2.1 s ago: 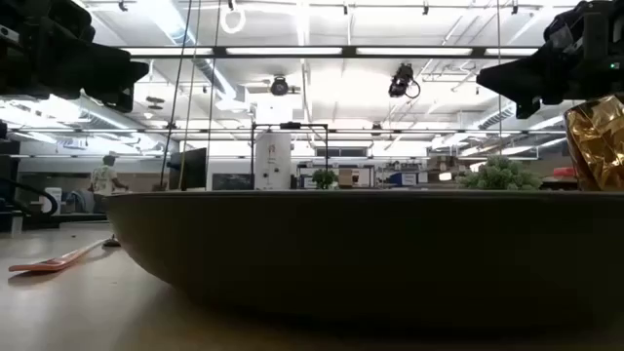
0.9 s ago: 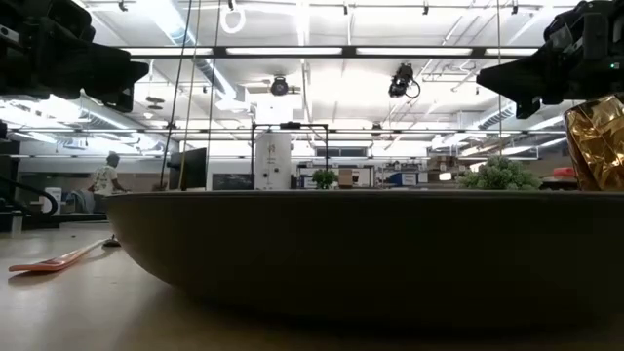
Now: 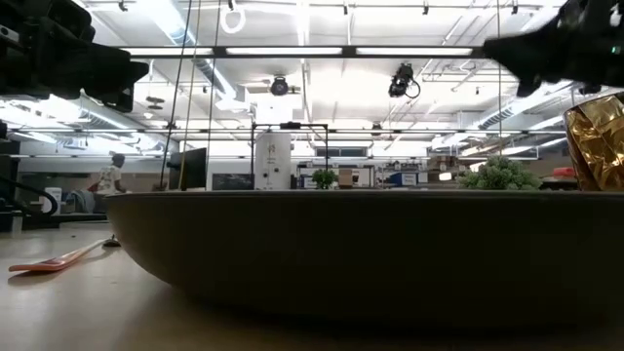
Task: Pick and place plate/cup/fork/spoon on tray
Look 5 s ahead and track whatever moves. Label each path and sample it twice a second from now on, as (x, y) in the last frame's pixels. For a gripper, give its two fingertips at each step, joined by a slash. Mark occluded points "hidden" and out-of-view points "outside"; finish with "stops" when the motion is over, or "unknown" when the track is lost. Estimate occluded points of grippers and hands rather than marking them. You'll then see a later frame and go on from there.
gold foil-wrapped cup: (616, 179) (616, 179) (616, 179) (616, 179) (616, 179) (616, 179) (616, 179) (616, 179) (578, 160) (488, 154) (435, 175)
robot's right gripper: (484, 42)/(482, 47) (493, 15)/(489, 22) (484, 69)/(484, 72) (515, 92)/(513, 95) (570, 76)/(556, 85) (598, 99)/(566, 111) (604, 125)/(571, 135) (597, 155)/(581, 157) (565, 143)/(562, 143) (454, 128)/(453, 128) (431, 162)/(431, 162)

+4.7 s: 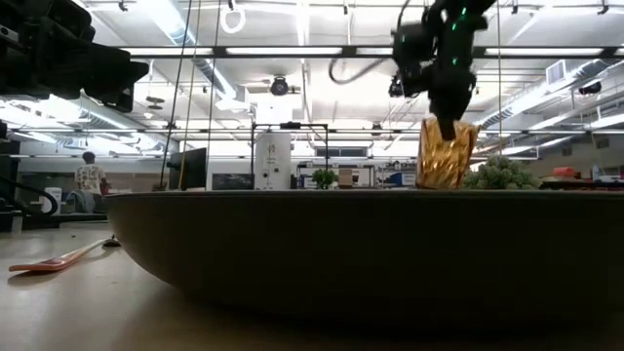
gold foil-wrapped cup: (445, 159) (429, 185) (427, 197) stops
dark green deep plate: (396, 257) (396, 257) (396, 257) (396, 257) (396, 257) (396, 257) (396, 257) (408, 252) (415, 248) (415, 248) (448, 255)
robot's right gripper: (442, 144)/(442, 144) (429, 175)/(429, 175) (432, 189)/(433, 189) (429, 172)/(431, 173) (374, 126)/(376, 131) (365, 127)/(366, 144) (390, 163)/(397, 181) (443, 206)/(450, 217) (444, 202)/(450, 211) (485, 206)/(489, 211) (482, 225)/(484, 227)

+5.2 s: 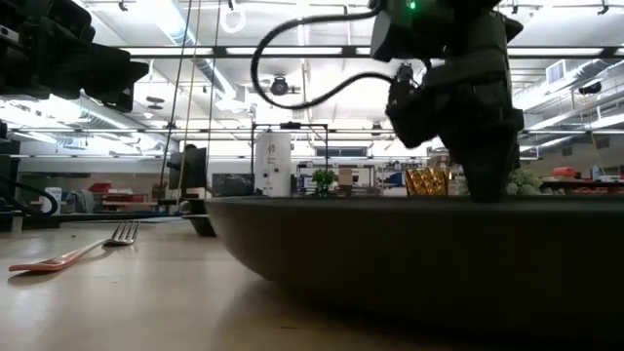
dark green deep plate: (470, 260) (453, 157) (420, 186) (410, 195) (409, 214) stops
robot's left gripper: (146, 69)/(130, 59) (146, 69)/(130, 59) (146, 69)/(130, 59) (146, 69)/(130, 59) (146, 69)/(130, 59) (146, 69)/(130, 59) (146, 59)/(130, 46) (148, 48)/(134, 26) (112, 117)/(105, 93) (104, 141)/(110, 120) (101, 189)/(123, 179)
robot's right gripper: (481, 214)/(481, 214) (498, 173)/(498, 174) (493, 189)/(494, 190) (482, 193)/(484, 194) (482, 196)/(492, 201) (456, 149)/(465, 154) (409, 106)/(414, 110) (400, 68)/(402, 76) (407, 77)/(411, 81) (407, 78)/(409, 81) (411, 88)/(411, 88)

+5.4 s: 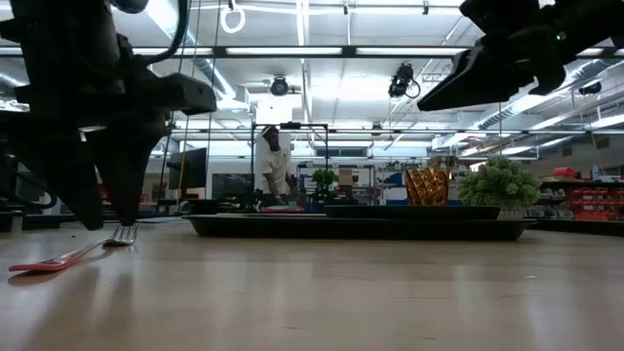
fork with red handle: (81, 252) (76, 252) (75, 248) (150, 216) (250, 177) hidden hidden hidden hidden hidden hidden
robot's left gripper: (98, 223)/(127, 219) (83, 243)/(114, 245) (94, 246)/(95, 246) (182, 180)/(183, 180) (275, 175)/(276, 175) (280, 216)/(281, 216) (277, 215)/(287, 215) (235, 189)/(249, 189) (85, 168)/(104, 174) outside outside
robot's right gripper: (423, 107)/(419, 106) (422, 97)/(417, 98) (424, 96)/(418, 97) (423, 95)/(418, 96) (421, 89)/(416, 91) (419, 84)/(414, 86) (419, 81)/(414, 83) (420, 83)/(414, 85) (420, 82)/(414, 85) (422, 74)/(415, 78) (420, 71)/(414, 75)

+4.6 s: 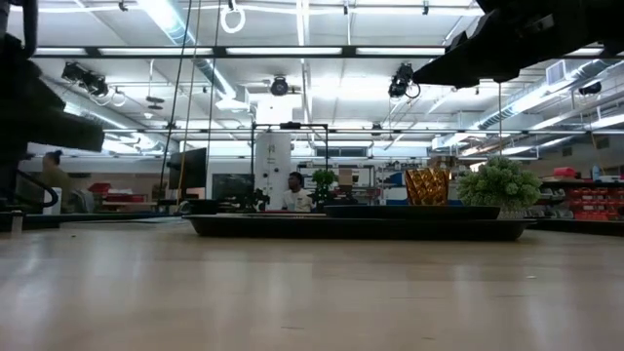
robot's left gripper: outside outside outside outside outside (181, 179)/(186, 179) (253, 188)/(256, 187) (258, 216)/(262, 216) stops

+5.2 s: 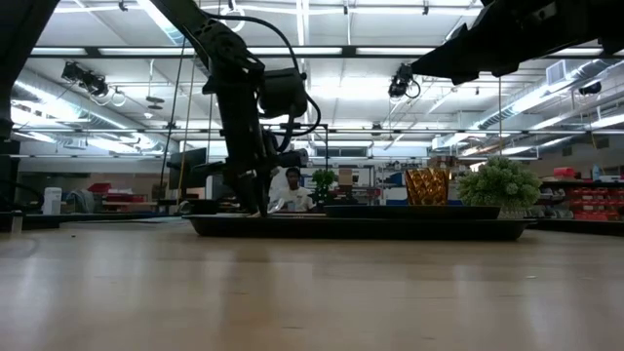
robot's left gripper: (258, 216)/(262, 215) (257, 216)/(262, 216) (252, 217)/(267, 215) (250, 214)/(265, 212) (239, 154)/(244, 155) (269, 107)/(263, 107) outside outside outside outside outside
robot's right gripper: (420, 65)/(414, 69) (420, 65)/(414, 69) (420, 65)/(414, 69) (421, 64)/(415, 68) (408, 48)/(404, 53) outside/(403, 3) (444, 22)/(441, 30) (472, 32)/(470, 39) (469, 64)/(469, 64) (467, 89)/(466, 91) (467, 89)/(466, 91)

